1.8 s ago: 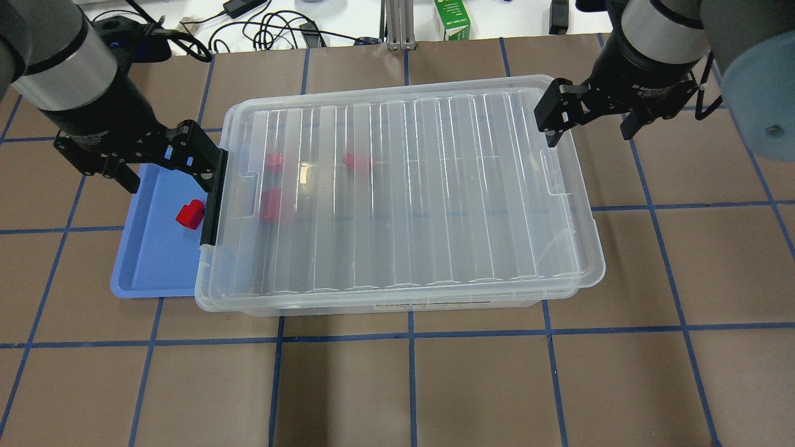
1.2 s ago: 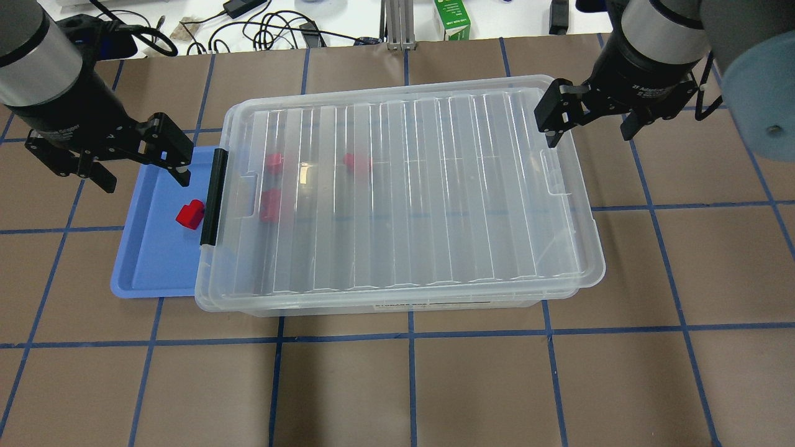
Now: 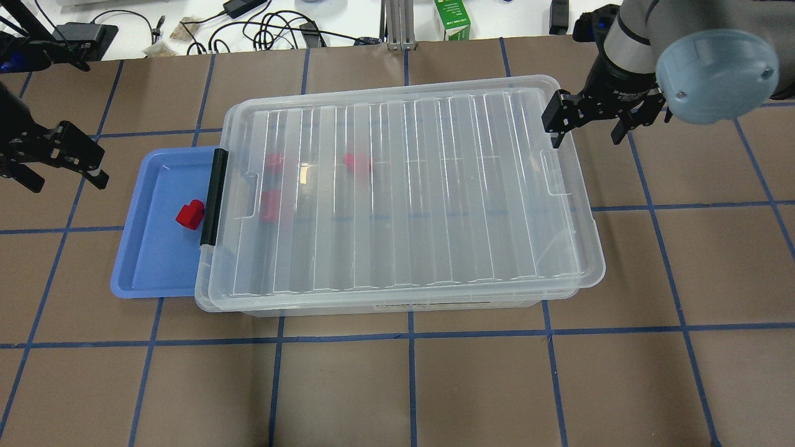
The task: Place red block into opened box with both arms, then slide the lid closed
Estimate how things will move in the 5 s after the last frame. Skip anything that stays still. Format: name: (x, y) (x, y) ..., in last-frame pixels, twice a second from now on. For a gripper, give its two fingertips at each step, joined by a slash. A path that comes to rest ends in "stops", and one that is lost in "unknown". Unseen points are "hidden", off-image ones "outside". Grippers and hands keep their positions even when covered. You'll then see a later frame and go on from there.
clear plastic lid: (399, 189) (404, 188) (409, 187) (415, 186) (426, 185) (434, 183) (452, 183) (465, 183) (478, 183) (495, 184) (513, 184)
red block: (190, 215) (190, 215) (190, 215) (190, 215) (190, 215) (190, 215) (190, 215) (190, 215) (187, 213) (156, 188) (132, 152)
robot's left gripper: (45, 187)/(105, 183) (69, 187)/(119, 186) (105, 193)/(148, 193) (132, 199)/(171, 199) (145, 202)/(181, 204) (163, 205)/(198, 208) (179, 209)/(207, 212) (182, 212)/(209, 216) (185, 214)/(197, 216) (160, 191)/(174, 193) (111, 147)/(129, 149)
robot's right gripper: (557, 143)/(612, 140) (552, 151)/(603, 147) (555, 154)/(606, 149) (569, 152)/(621, 147) (582, 148)/(634, 144) (593, 146)/(645, 142) (609, 146)/(662, 141) (625, 145)/(677, 140) (640, 142)/(694, 139) (656, 140)/(712, 138) (673, 141)/(731, 141)

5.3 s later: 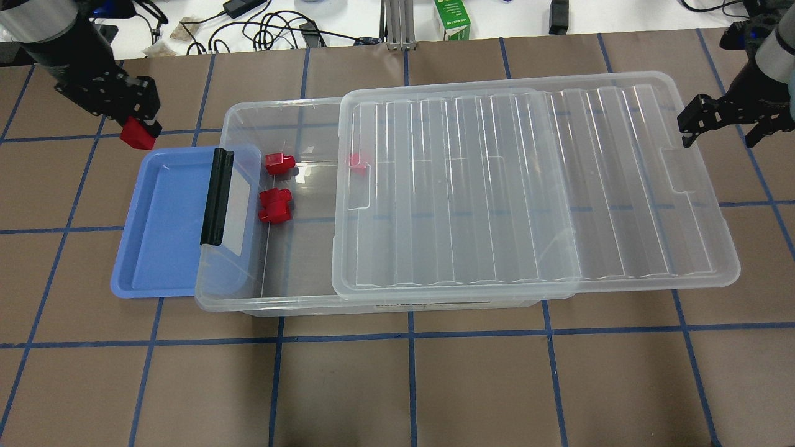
red block: (139, 134) (215, 152) (252, 187) (271, 197) (287, 206) (296, 214) (300, 221) (302, 230) stops
robot's left gripper: (138, 133)/(157, 134) (217, 154)/(237, 154) (248, 187)/(266, 187) (268, 204)/(286, 204) (287, 208)/(304, 207) (294, 215)/(309, 215) (297, 224)/(312, 224) (298, 231)/(314, 231) (299, 233)/(315, 233) (287, 230)/(323, 229) (266, 210)/(310, 209)
robot's right gripper: (688, 142)/(746, 142) (695, 142)/(754, 143) (701, 142)/(760, 143) (710, 128)/(772, 129) (733, 97)/outside (645, 100)/(717, 98) (568, 115)/(638, 112) stops

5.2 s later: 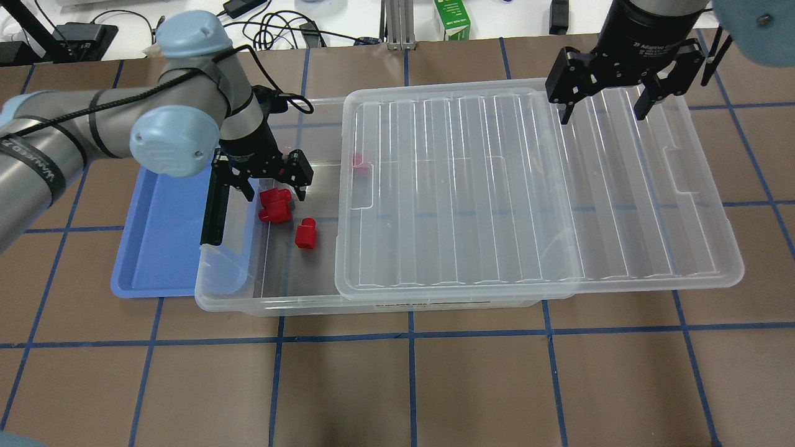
clear plastic lid: (529, 185) (529, 185) (529, 185) (529, 185) (529, 185) (529, 185) (527, 185) (519, 185) (487, 186) (453, 187) (425, 190)
robot's left gripper: (255, 199)/(302, 198) (208, 159)/(266, 159) (182, 170)/(247, 170) (170, 182)/(236, 184) (156, 183)/(222, 185) stops
robot's right gripper: (565, 118)/(634, 115) (596, 108)/(666, 104) (691, 102)/(760, 97) (742, 130)/outside (726, 161)/(781, 153) (717, 178)/(769, 171) (710, 181)/(762, 175) (701, 180)/(753, 176) (671, 174)/(723, 171) (631, 170)/(684, 169) (606, 169)/(658, 168)

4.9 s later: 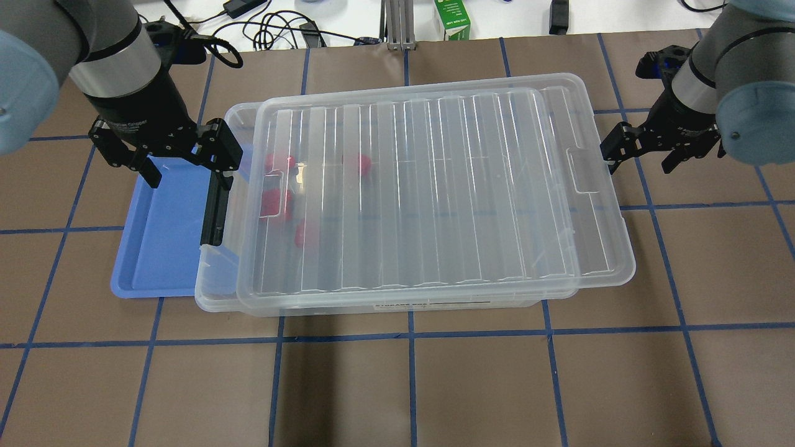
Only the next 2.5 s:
clear plastic lid: (427, 190) (413, 190) (400, 190) stops
robot's right gripper: (609, 169)/(661, 168) (591, 170)/(643, 169) (585, 171)/(638, 168) (594, 150)/(649, 146) (626, 129)/(693, 125) (561, 141)/(632, 139)

